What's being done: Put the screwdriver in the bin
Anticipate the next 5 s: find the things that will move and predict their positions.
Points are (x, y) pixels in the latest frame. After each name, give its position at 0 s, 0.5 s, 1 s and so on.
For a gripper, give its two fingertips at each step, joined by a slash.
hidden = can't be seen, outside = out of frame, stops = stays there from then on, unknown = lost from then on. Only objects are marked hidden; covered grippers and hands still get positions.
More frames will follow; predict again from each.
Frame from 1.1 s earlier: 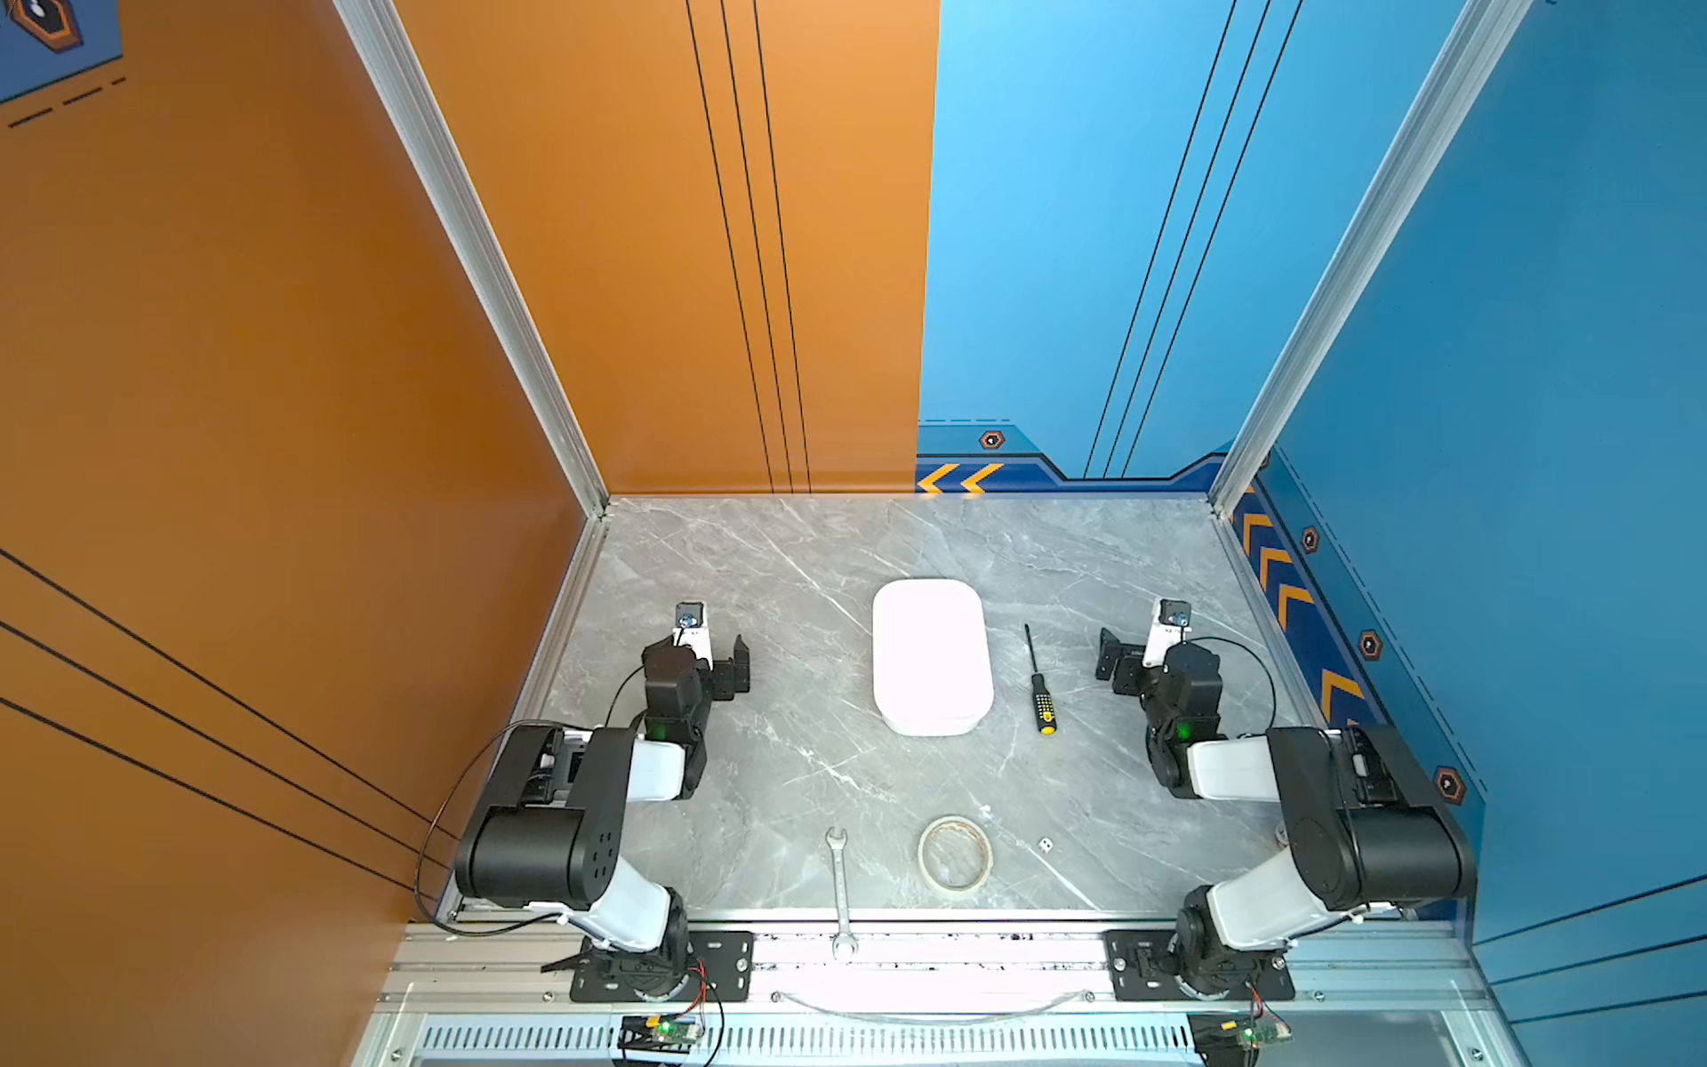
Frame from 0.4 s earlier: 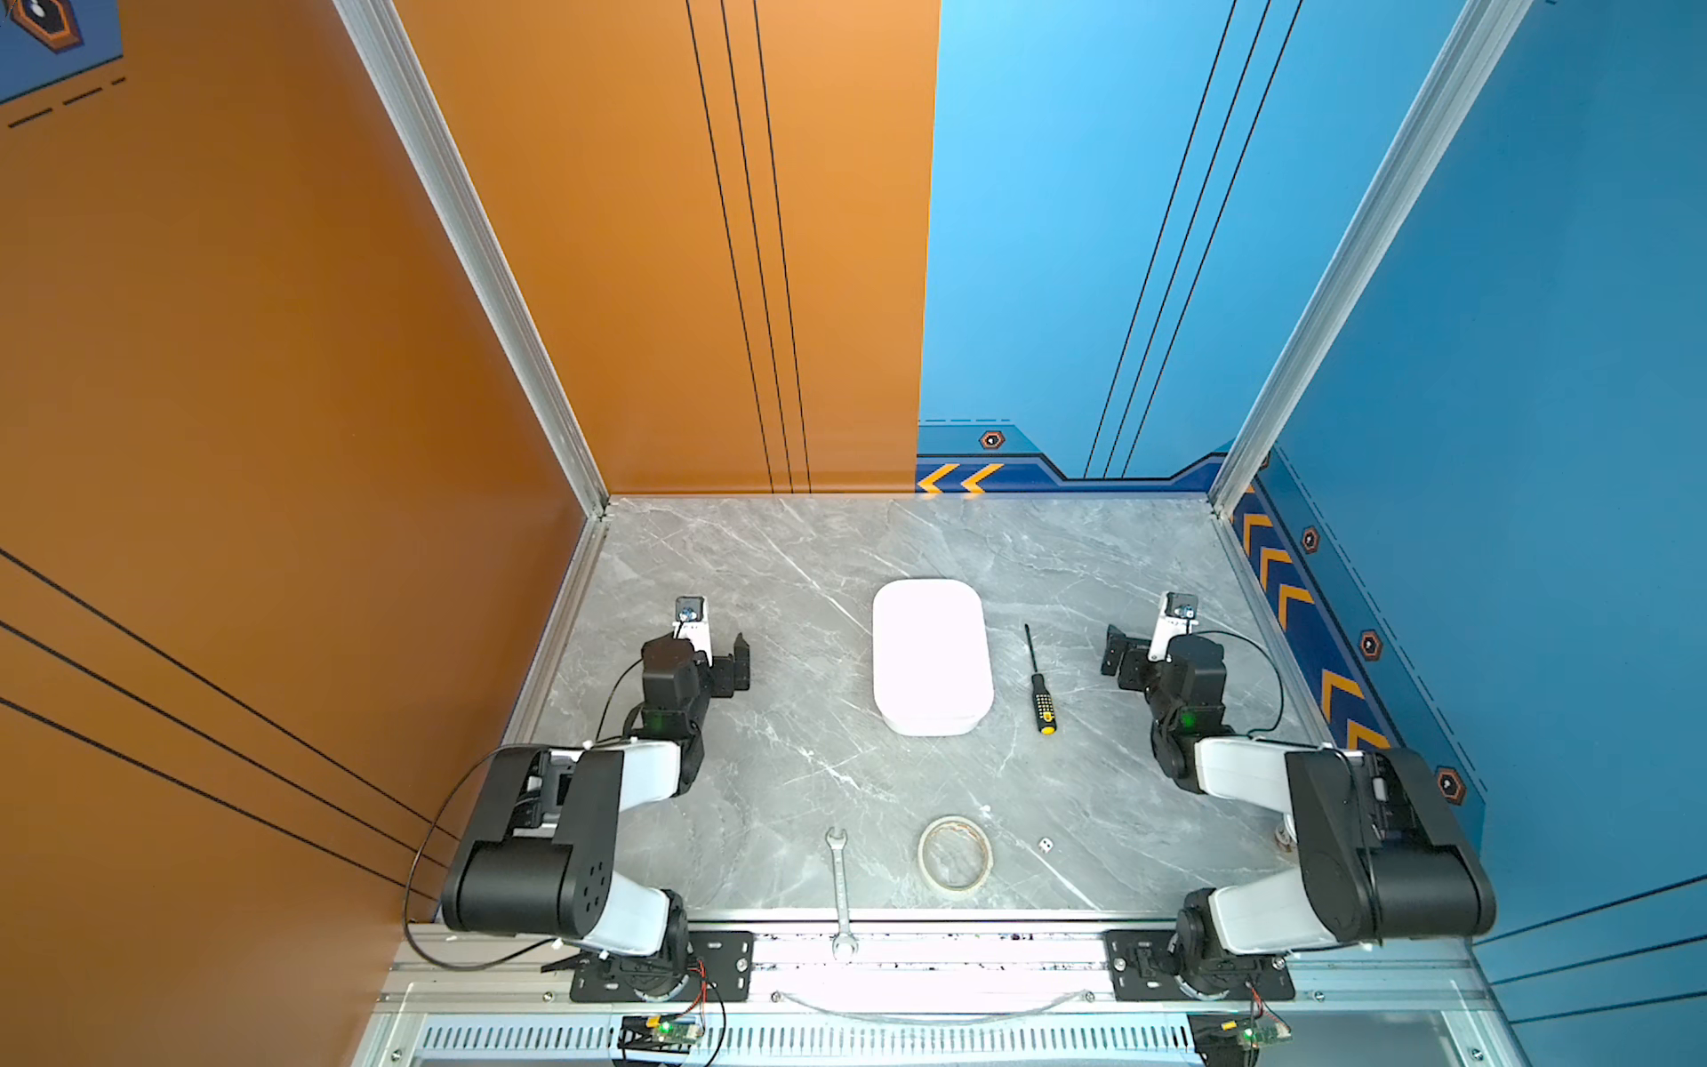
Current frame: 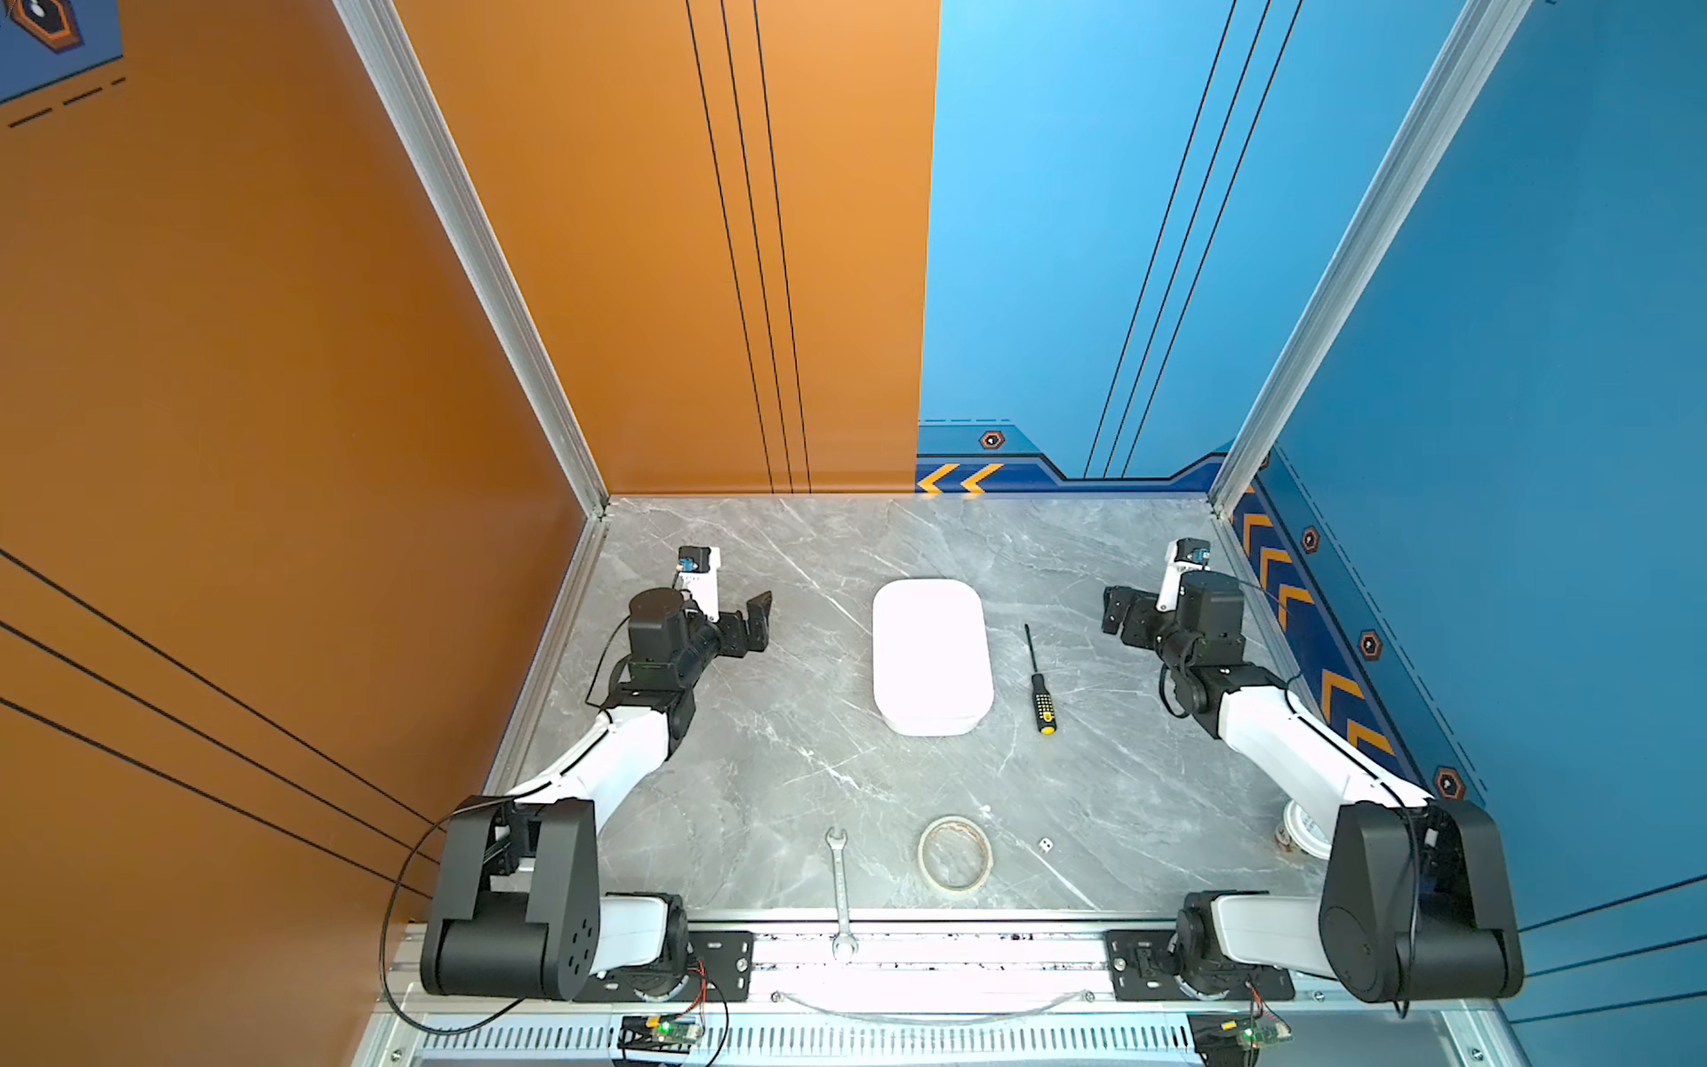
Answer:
black and yellow screwdriver: (1040, 686) (1040, 686) (1040, 686) (1040, 686) (1040, 684) (1027, 665) (995, 619) (955, 619) (930, 653) (928, 663) (928, 670)
robot's left gripper: (708, 590)/(769, 596) (763, 619)/(809, 613) (793, 638)/(832, 629) (804, 644)/(845, 637) stops
robot's right gripper: (1110, 592)/(1174, 605) (1060, 659)/(1115, 671) (1023, 689)/(1071, 693) (1020, 697)/(1060, 700) (1029, 704)/(1054, 706) (1038, 704)/(1049, 705) (1020, 635)/(1031, 636) (950, 642)/(961, 644) (926, 674)/(937, 676) (924, 680)/(935, 682) (928, 688)/(939, 689)

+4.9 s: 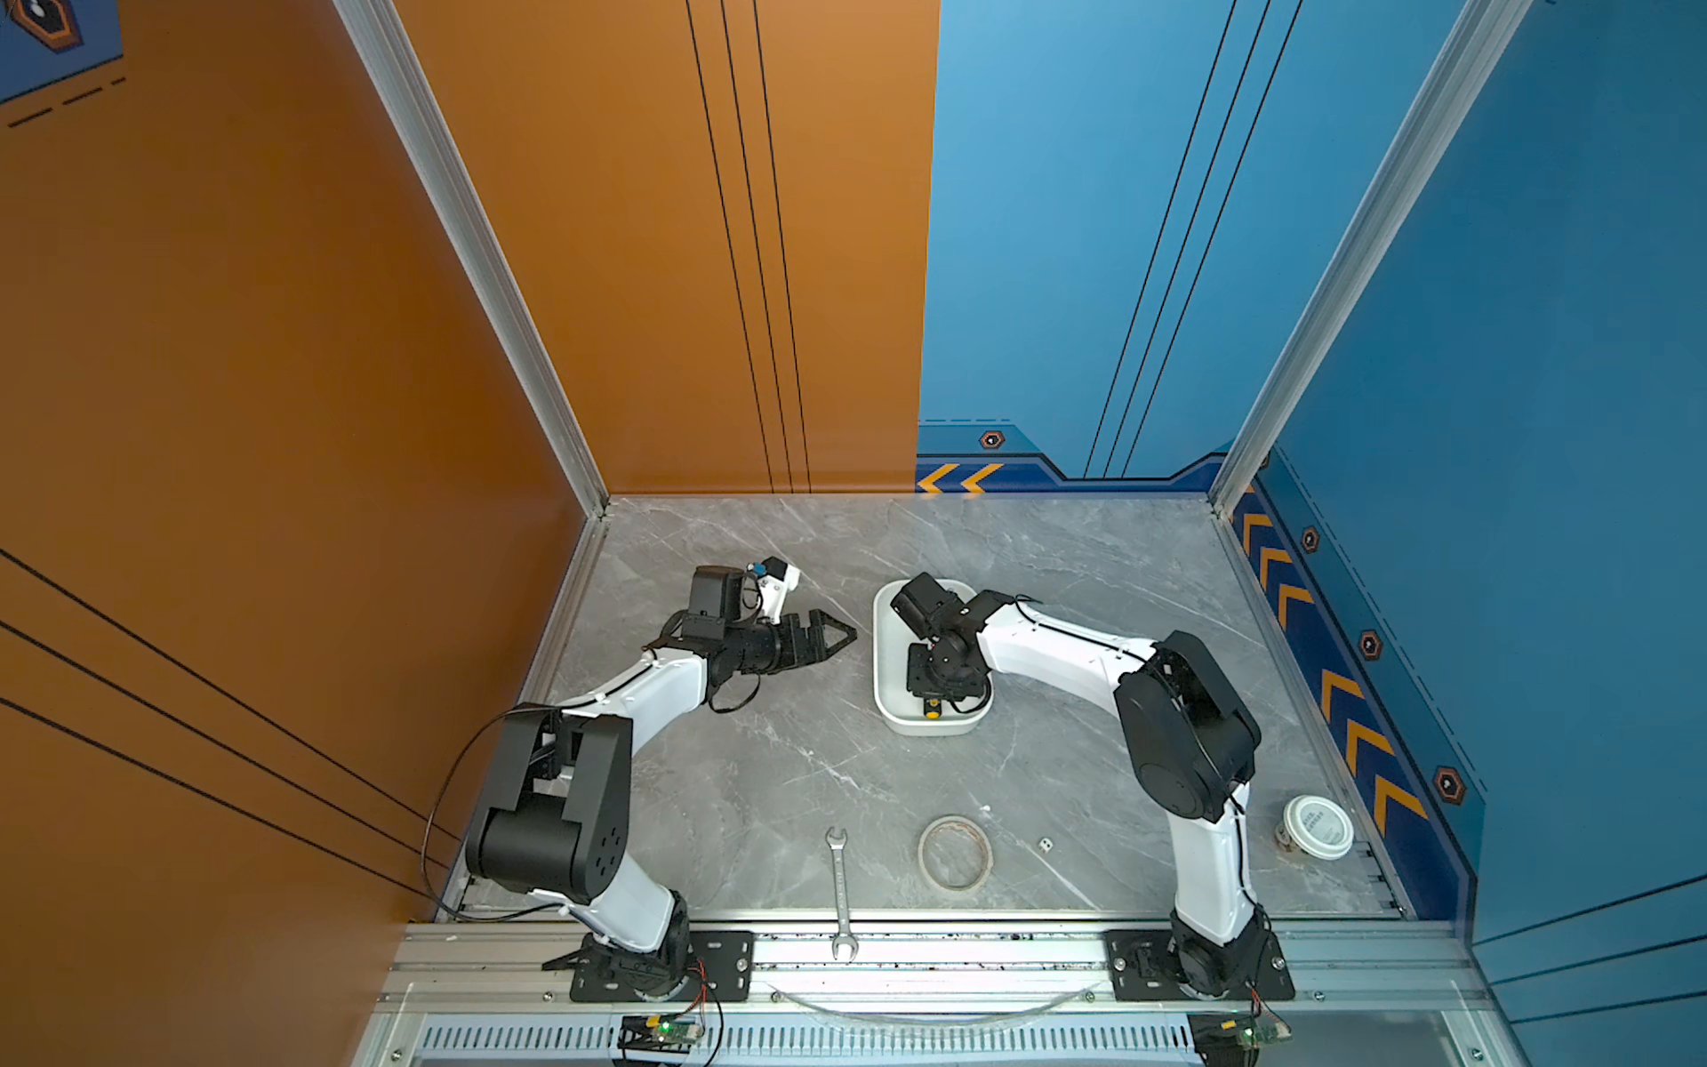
robot's left gripper: (817, 646)/(855, 635) (816, 651)/(855, 640) (814, 651)/(855, 640) (815, 651)/(856, 641) (779, 621)/(831, 618) (701, 634)/(766, 633) (664, 631)/(733, 631) (662, 638)/(729, 637) (677, 643)/(741, 643) stops
robot's right gripper: (927, 688)/(938, 689) (925, 686)/(936, 687) (916, 688)/(941, 690) (915, 674)/(950, 678) (945, 631)/(986, 631) (1081, 607)/(1131, 609) (1124, 638)/(1176, 642) (1121, 644)/(1170, 649) (1123, 635)/(1172, 641) stops

